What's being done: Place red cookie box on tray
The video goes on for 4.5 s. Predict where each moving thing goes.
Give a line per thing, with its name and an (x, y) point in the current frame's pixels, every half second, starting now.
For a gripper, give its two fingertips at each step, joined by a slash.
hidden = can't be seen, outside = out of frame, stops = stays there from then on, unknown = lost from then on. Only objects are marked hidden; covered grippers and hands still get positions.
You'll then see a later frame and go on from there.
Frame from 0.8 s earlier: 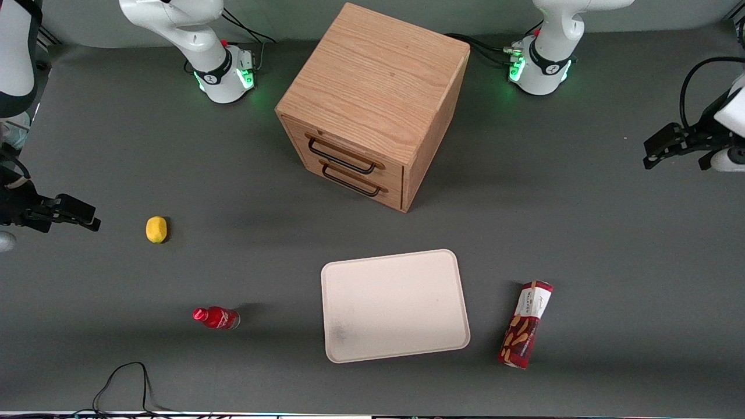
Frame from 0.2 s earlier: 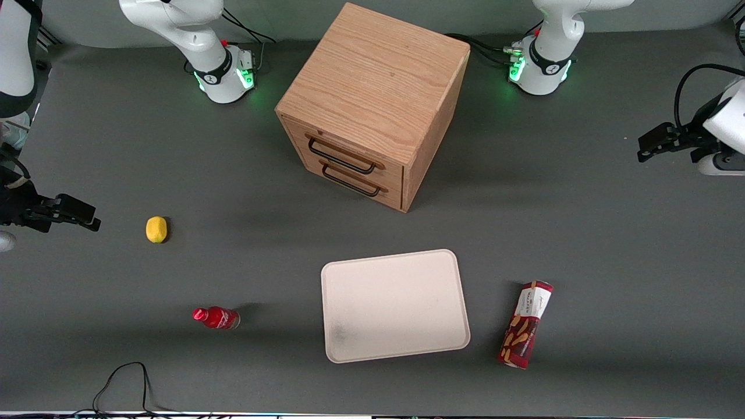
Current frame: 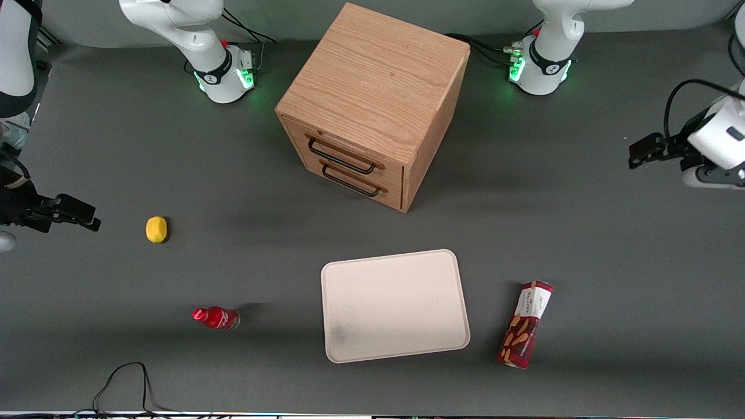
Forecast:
red cookie box: (525, 325) (525, 325) (525, 325) (525, 325) (524, 327) (516, 322) (466, 299) (446, 302) stops
gripper: (631, 165)/(678, 167) (561, 241)/(601, 250) (521, 301)/(557, 312) (511, 309)/(541, 318) (527, 319)/(530, 320) (524, 315)/(525, 316) (463, 291)/(465, 290) (443, 295)/(445, 295) (446, 297)/(451, 297) (440, 308)/(473, 304)

